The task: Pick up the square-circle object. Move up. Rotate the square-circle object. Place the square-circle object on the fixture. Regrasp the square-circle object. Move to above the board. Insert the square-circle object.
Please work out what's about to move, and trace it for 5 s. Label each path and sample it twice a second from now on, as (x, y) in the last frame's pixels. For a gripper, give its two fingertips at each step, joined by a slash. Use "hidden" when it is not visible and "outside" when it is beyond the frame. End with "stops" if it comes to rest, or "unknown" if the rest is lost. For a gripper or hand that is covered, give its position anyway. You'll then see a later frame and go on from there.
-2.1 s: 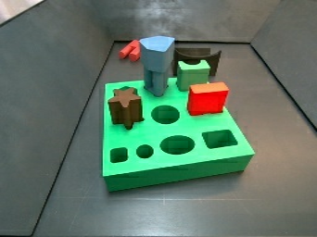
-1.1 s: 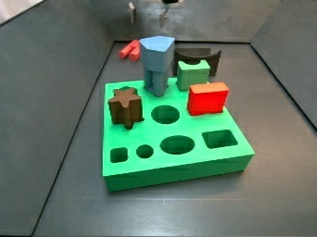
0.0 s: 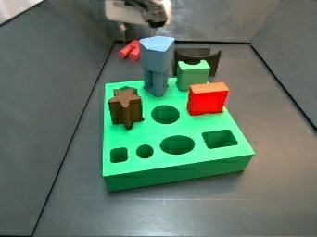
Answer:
red square-circle two-pronged peg: (134, 50) (134, 50) (135, 50) (137, 50) (137, 48) (137, 39) (137, 32) (135, 28) (132, 27) stops
gripper: (151, 46)/(128, 42) (151, 50)/(129, 47) (146, 51)/(136, 49) (148, 50)/(138, 48) (148, 49)/(138, 48) (149, 39)/(139, 38) (150, 33)/(138, 32) (149, 28)/(137, 27) (148, 29)/(138, 27) (146, 29)/(140, 26) (144, 30)/(142, 26)

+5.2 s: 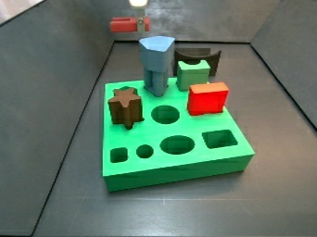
red square-circle two-pronged peg: (130, 25) (131, 23) (133, 23) (138, 22) (141, 22) (141, 21) (140, 30) (141, 41) (142, 49) (142, 52) (143, 54)
gripper: (143, 30)/(142, 26) (141, 30)/(145, 26) (139, 30)/(147, 26) (137, 29)/(148, 26) (136, 29)/(149, 27) (136, 28)/(149, 27) (136, 38)/(148, 38) (136, 49)/(148, 49) (137, 56)/(149, 56) (138, 61)/(149, 60) (131, 54)/(157, 53)

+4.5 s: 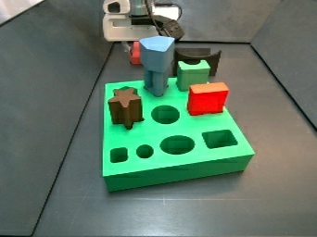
gripper: (138, 61)/(149, 60) (131, 54)/(157, 53) (130, 39)/(157, 37) (128, 33)/(156, 30) (131, 38)/(154, 31) (134, 40)/(151, 30) (138, 40)/(147, 30) (144, 40)/(142, 30) (148, 40)/(138, 30) (153, 38)/(133, 32) (156, 37)/(130, 33)

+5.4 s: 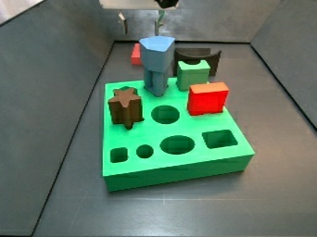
red square-circle two-pronged peg: (143, 54) (143, 54) (143, 54) (143, 54) (142, 47) (142, 40) (141, 25) (140, 8) (144, 3) (154, 2) (169, 4)
gripper: (157, 35)/(129, 35) (156, 36)/(128, 37) (155, 49)/(129, 49) (156, 58)/(130, 58) (149, 60)/(138, 60) (149, 47)/(137, 47) (150, 32)/(137, 32) (149, 16)/(136, 16) (150, 1)/(136, 2) (165, 7)/(150, 8) (181, 11)/(165, 12)

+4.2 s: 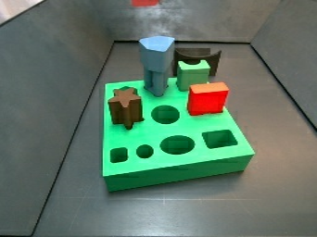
red square-circle two-pronged peg: (145, 1) (160, 3) (174, 5) (187, 4) (196, 3) (198, 6) (197, 16) (196, 44) (196, 53) stops
gripper: (155, 4)/(140, 5) (171, 9)/(156, 10) (186, 11)/(171, 13) (198, 7)/(183, 8) (207, 6)/(192, 7) (210, 6)/(194, 7) (207, 19)/(192, 20) (205, 45)/(192, 45) (205, 54)/(192, 53) (214, 52)/(184, 51) (220, 30)/(187, 29)

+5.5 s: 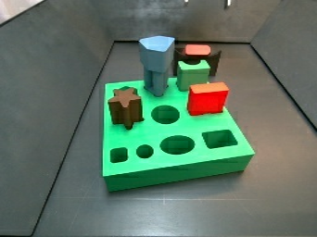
gripper: (227, 7)/(191, 4) (228, 2)/outside (226, 3)/outside (224, 2)/outside outside outside outside (213, 24)/(181, 23) (210, 45)/(180, 45) (209, 53)/(181, 53) (201, 55)/(188, 55)

